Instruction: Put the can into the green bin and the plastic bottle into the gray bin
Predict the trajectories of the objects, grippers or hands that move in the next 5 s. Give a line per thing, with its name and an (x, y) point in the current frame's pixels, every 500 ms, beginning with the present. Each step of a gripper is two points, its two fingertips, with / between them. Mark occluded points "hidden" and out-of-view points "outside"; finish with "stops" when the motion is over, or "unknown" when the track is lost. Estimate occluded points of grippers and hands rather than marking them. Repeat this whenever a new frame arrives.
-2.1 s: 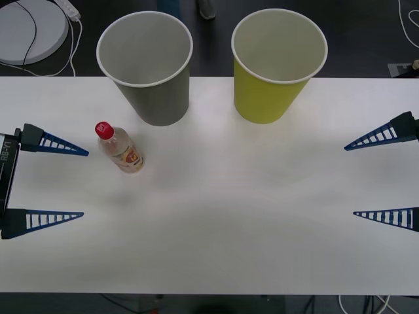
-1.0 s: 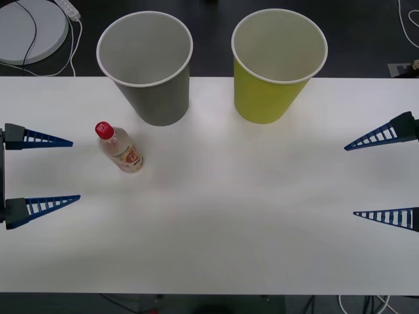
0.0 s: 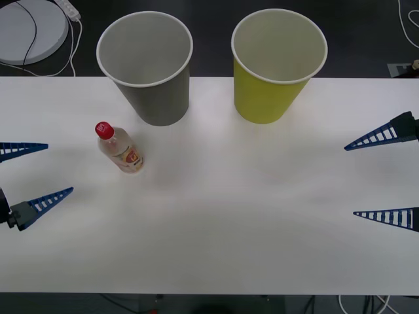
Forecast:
robot's left gripper: (71, 190)/(50, 149) (79, 191)/(54, 154) (94, 186)/(68, 152) (102, 178)/(73, 146) (114, 173)/(85, 143) (126, 167)/(98, 137) (134, 162)/(107, 133) (142, 158)/(114, 129) (146, 153)/(118, 126) (137, 145)/(127, 135) (135, 143)/(129, 136)

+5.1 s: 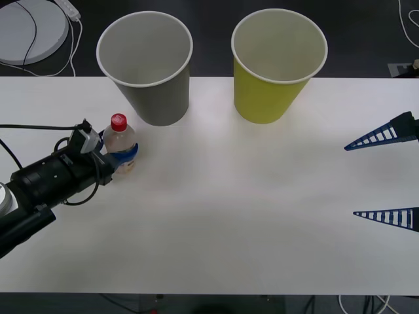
plastic bottle with red cap: (120, 145) (114, 148) (97, 145) (78, 141) (60, 138) (43, 123) (24, 107) (7, 86) (2, 60) (1, 38) (3, 20)
robot's left gripper: (136, 143)/(129, 136) (131, 145)/(124, 139) (122, 146)/(115, 139) (104, 146)/(97, 139) (82, 137)/(75, 129) (68, 123)/(61, 115) (51, 109)/(44, 101) (31, 90)/(24, 82) (10, 73)/(4, 64) (3, 51)/outside (13, 26)/(7, 16)

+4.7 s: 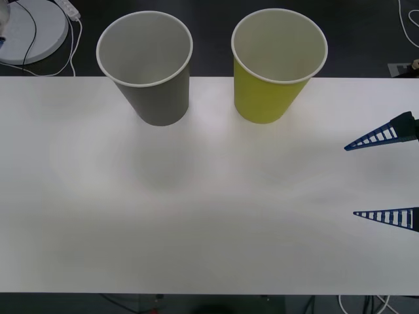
plastic bottle with red cap: (1, 27) (10, 18) (32, 16) (54, 10) (83, 8) (106, 7) (125, 12) (136, 39) (142, 68) (156, 71) (170, 74)
robot's left gripper: (4, 40)/outside (28, 15)/(22, 6) (63, 4)/outside outside outside outside outside (165, 2)/outside (168, 3)/outside (161, 11)/outside (117, 34)/outside

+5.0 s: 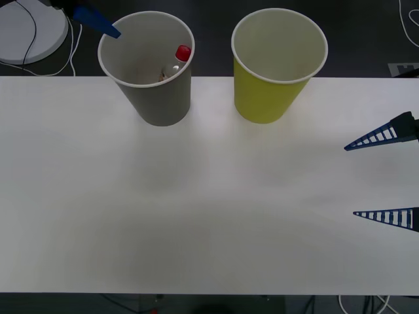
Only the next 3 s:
plastic bottle with red cap: (170, 74) (162, 70) (154, 65) (155, 66) stops
robot's left gripper: (117, 34)/outside (77, 56)/(66, 19) (61, 86)/(55, 48) (75, 107)/(68, 69) (76, 137)/(71, 93) (65, 171)/(63, 118) (49, 203)/(55, 143)

